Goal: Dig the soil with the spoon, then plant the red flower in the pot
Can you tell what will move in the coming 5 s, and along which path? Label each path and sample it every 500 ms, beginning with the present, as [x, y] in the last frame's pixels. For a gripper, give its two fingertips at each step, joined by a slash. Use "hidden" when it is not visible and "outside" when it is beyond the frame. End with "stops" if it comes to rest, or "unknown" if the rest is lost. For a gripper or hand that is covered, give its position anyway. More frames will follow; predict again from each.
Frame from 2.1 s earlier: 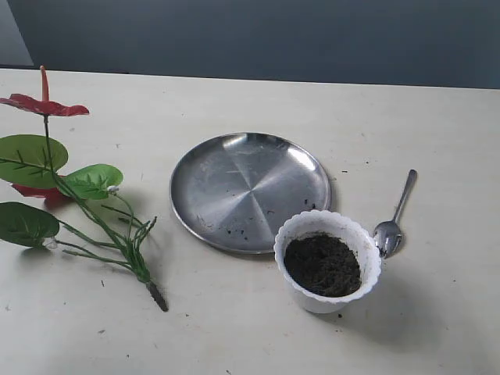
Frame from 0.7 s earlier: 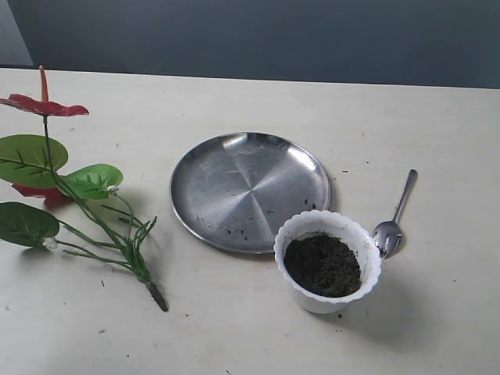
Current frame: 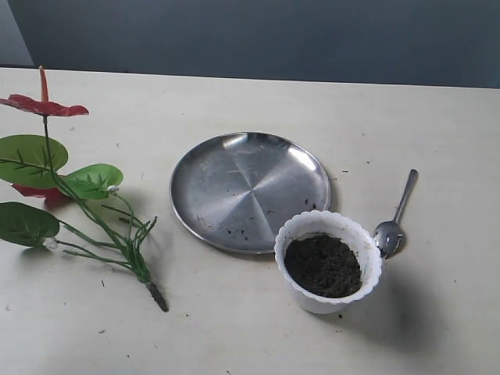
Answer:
metal spoon: [397, 215] [397, 215] [397, 215] [406, 214] [417, 190] [394, 108] [308, 167] [302, 188] [306, 184] [301, 175] [272, 164]
robot's right gripper: outside [405, 179]/[406, 179] [395, 171]/[419, 175] [399, 198]/[404, 199] [419, 169]/[423, 169] [385, 53]/[389, 53] [289, 152]/[292, 151] [293, 167]/[296, 166] [296, 179]/[299, 178] [298, 158]/[301, 157] [286, 93]/[289, 91]

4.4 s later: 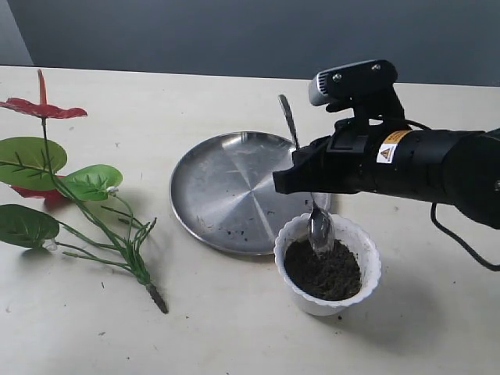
metal spoon: [307, 177] [278, 166] [248, 155] [240, 165] [238, 180] stops
red flower with green leaves: [72, 190] [72, 190] [72, 190] [72, 190] [72, 190] [72, 190] [72, 190] [72, 190] [65, 122] [174, 62] [304, 70]
robot's right gripper: [297, 162]/[300, 161] [293, 154]/[297, 153] [238, 131]/[241, 130] [231, 145]/[241, 141] [204, 157]/[226, 147] [80, 206]/[105, 181] [69, 225]/[98, 193] [82, 230]/[105, 202] [79, 188]/[80, 187] [186, 60]/[187, 59] [308, 94]/[310, 94]

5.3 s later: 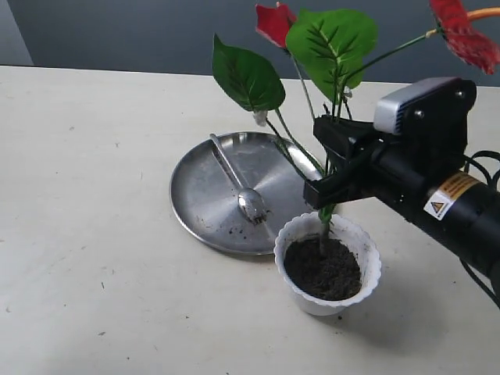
red flower with green leaves: [337, 113] [337, 139] [336, 155] [338, 159] [347, 159] [363, 156] [371, 156] [372, 155] [374, 154] [377, 154] [400, 154]
robot's right gripper: [317, 125]/[318, 125] [301, 173]/[302, 172] [307, 189]/[308, 188] [309, 197]/[310, 196] [311, 226]/[323, 217] [322, 229]/[335, 219] [325, 230]/[338, 220] [325, 230]/[339, 221] [325, 230]/[339, 221] [325, 231]/[339, 221] [330, 242]/[359, 224]

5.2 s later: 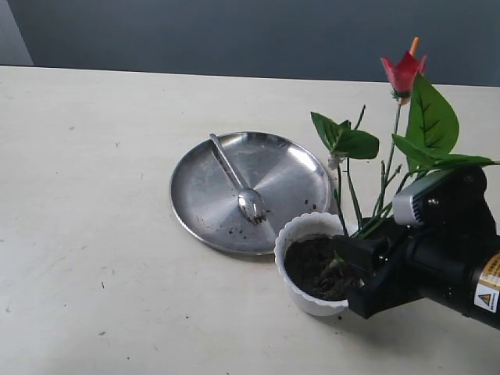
red flower with green leaves: [411, 155] [410, 152] [408, 152] [397, 145] [384, 142] [375, 123] [362, 162] [352, 170] [354, 169] [366, 169] [367, 166]
robot's right gripper: [336, 243]/[365, 224] [339, 239]/[369, 221] [340, 241]/[370, 222] [341, 234]/[372, 215] [353, 220]/[355, 218] [348, 194]/[349, 194] [332, 241]/[333, 240] [325, 249]/[326, 248] [322, 254]/[329, 247] [318, 265]/[340, 247] [330, 261]/[352, 242]

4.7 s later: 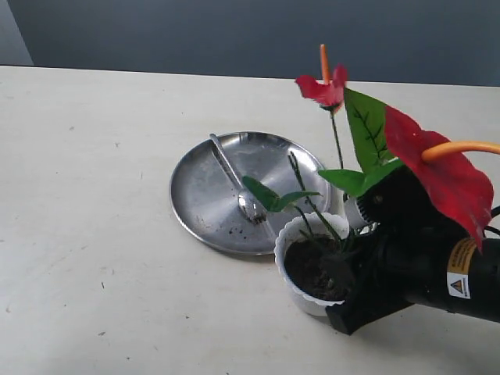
red flower with green leaves: [373, 170] [361, 162] [342, 157] [314, 153] stops
robot's right gripper: [324, 265]/[346, 247] [335, 264]/[357, 247] [389, 282]/[405, 270] [399, 303]/[411, 293] [434, 238]/[434, 238] outside outside outside outside stops

